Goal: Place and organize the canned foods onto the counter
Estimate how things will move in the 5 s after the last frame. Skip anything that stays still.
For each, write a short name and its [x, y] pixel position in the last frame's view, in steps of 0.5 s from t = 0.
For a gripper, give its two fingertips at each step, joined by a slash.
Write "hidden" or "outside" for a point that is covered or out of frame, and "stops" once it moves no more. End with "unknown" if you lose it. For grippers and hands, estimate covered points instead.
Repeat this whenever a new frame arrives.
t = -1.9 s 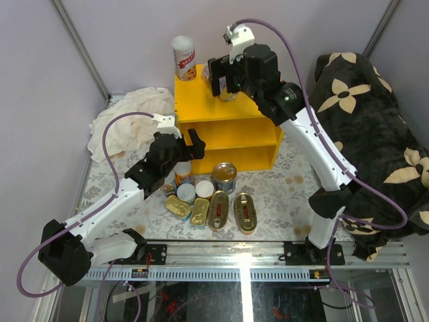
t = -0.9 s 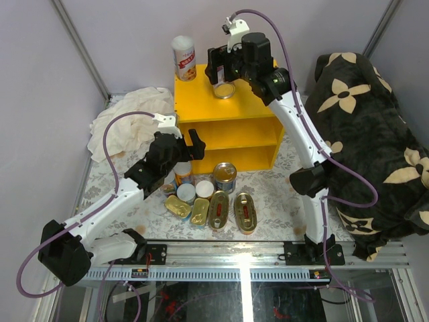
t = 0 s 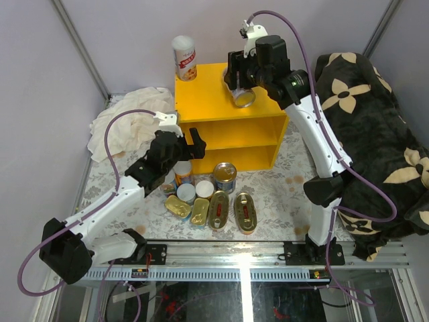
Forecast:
tall white can with red label: [238, 87] [234, 86] [227, 82] [225, 81] [223, 81] [217, 82] [212, 85] [206, 84] [202, 74] [202, 71] [203, 68]
robot's left gripper: [184, 145]/[206, 144] [199, 149]/[217, 158] [208, 129]/[225, 141] [204, 102]/[226, 106] [205, 98]/[228, 100] [194, 96]/[219, 97] [189, 99]/[214, 100] [184, 106]/[198, 108] [162, 116]/[176, 117] [161, 127]/[175, 128] [161, 128]/[174, 129]
robot's right gripper: [226, 79]/[244, 75] [222, 77]/[239, 73] [216, 73]/[232, 68] [214, 71]/[228, 65] [217, 74]/[231, 67] [217, 79]/[230, 71] [211, 88]/[227, 75] [205, 97]/[217, 88] [208, 91]/[220, 86] [198, 89]/[220, 81] [197, 84]/[215, 78]

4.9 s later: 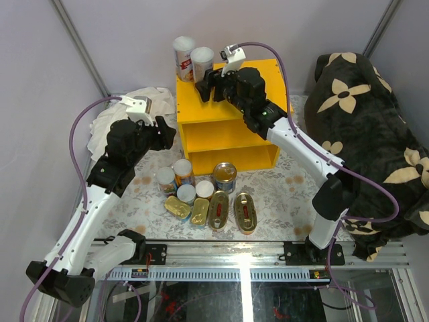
tall white can with red label: [202, 69] [205, 64] [208, 60] stops
robot's left gripper: [161, 128]/[175, 129] [160, 129]/[174, 130] [161, 129]/[175, 130] [161, 130]/[175, 131] [165, 134]/[185, 139] [188, 153]/[199, 169] [188, 153]/[196, 175] [196, 168]/[197, 190] [188, 152]/[201, 165] stops
robot's right gripper: [196, 84]/[214, 78] [201, 80]/[219, 75] [202, 74]/[220, 70] [201, 71]/[218, 66] [206, 81]/[229, 75] [243, 109]/[269, 105] [244, 112]/[269, 108] [219, 144]/[240, 137] [220, 184]/[239, 174] [224, 183]/[243, 171] [223, 194]/[240, 181]

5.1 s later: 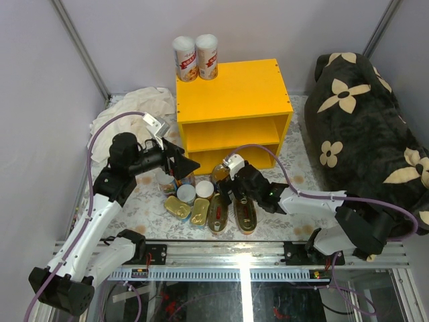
large blue-label can: [223, 178] [219, 176] [220, 170] [204, 117] [193, 90] [196, 86] [197, 85] [200, 85] [205, 86] stops
robot's left gripper: [186, 151]/[200, 164] [185, 151]/[199, 164] [178, 146]/[195, 157] [172, 144]/[192, 153] [171, 145]/[191, 154] [172, 146]/[192, 155] [174, 149]/[193, 156] stops
robot's right gripper: [220, 193]/[238, 179] [212, 182]/[227, 169] [213, 178]/[229, 163] [199, 121]/[220, 101] [178, 97]/[200, 80] [186, 88]/[209, 74] [184, 90]/[207, 74] [191, 99]/[214, 84] [196, 98]/[218, 84] [206, 105]/[228, 91] [207, 104]/[222, 94]

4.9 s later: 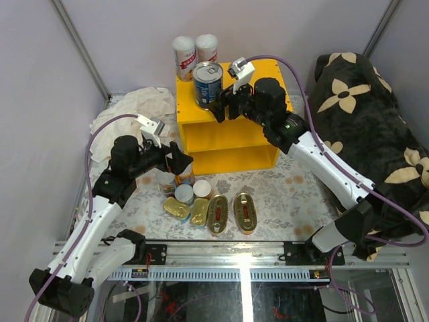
large blue-label can: [208, 85] [200, 82] [192, 80] [189, 79] stops
robot's left gripper: [174, 150]/[193, 158] [174, 150]/[193, 158] [174, 150]/[193, 158] [175, 150]/[193, 158] [175, 150]/[193, 158] [175, 150]/[193, 158] [175, 150]/[193, 158] [171, 149]/[191, 155] [165, 147]/[186, 153] [165, 149]/[186, 153] [162, 153]/[184, 153]
robot's right gripper: [208, 105]/[224, 94] [201, 101]/[214, 92] [195, 100]/[208, 91] [193, 101]/[205, 92] [193, 100]/[205, 91] [193, 97]/[206, 89] [193, 100]/[212, 88] [232, 143]/[252, 130] [237, 191]/[258, 186] [218, 206]/[237, 194] [192, 213]/[211, 201]

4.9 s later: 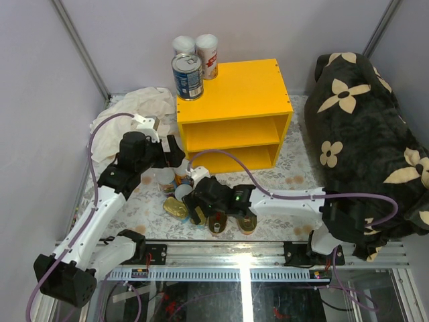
rectangular gold-top tin: [200, 212] [199, 212] [199, 213] [199, 213] hidden hidden [212, 210] [212, 211] [208, 219] hidden hidden
oval gold tin with red label: [218, 215] [218, 215] [218, 215] [218, 215] [224, 215] [231, 217] [232, 217] stops
oval gold tin with red label: [245, 213] [245, 213] [245, 213] [245, 213] [247, 213] [252, 214] [253, 214] stops
robot's left gripper: [163, 153]/[185, 153] [159, 154]/[181, 154] [158, 155]/[181, 155] [158, 157]/[180, 157] [157, 159]/[180, 159] [158, 160]/[180, 160] [159, 161]/[180, 161] stops
robot's right gripper: [191, 215]/[209, 200] [195, 215]/[212, 204] [190, 221]/[207, 207] [183, 219]/[202, 205] [197, 216]/[215, 203] [203, 216]/[221, 200] [203, 204]/[223, 191] [202, 208]/[223, 197] [195, 217]/[208, 207] [197, 223]/[214, 207] [199, 234]/[215, 218]

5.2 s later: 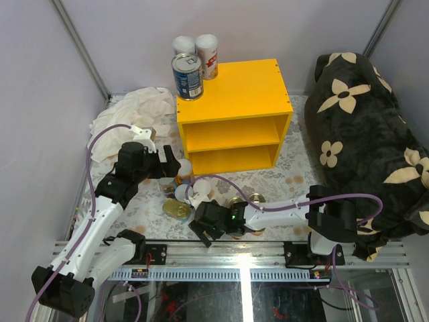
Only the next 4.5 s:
rectangular gold-top tin: hidden [207, 217] [200, 177] [192, 133] [192, 110] [198, 106] [205, 102] [207, 100] [204, 100] [200, 99]
robot's left gripper: [158, 165]/[180, 164] [157, 165]/[180, 164] [155, 164]/[178, 163] [153, 164]/[176, 163] [153, 165]/[175, 163] [155, 163]/[177, 163] [161, 114]/[182, 118] [185, 95]/[203, 97] [180, 95]/[194, 93] [175, 94]/[189, 91]
robot's right gripper: [203, 239]/[217, 224] [210, 234]/[220, 222] [196, 221]/[203, 206] [192, 151]/[199, 134] [208, 136]/[212, 120] [220, 122]/[224, 105] [221, 120]/[225, 103] [215, 118]/[219, 102] [213, 119]/[215, 103] [209, 117]/[212, 102]

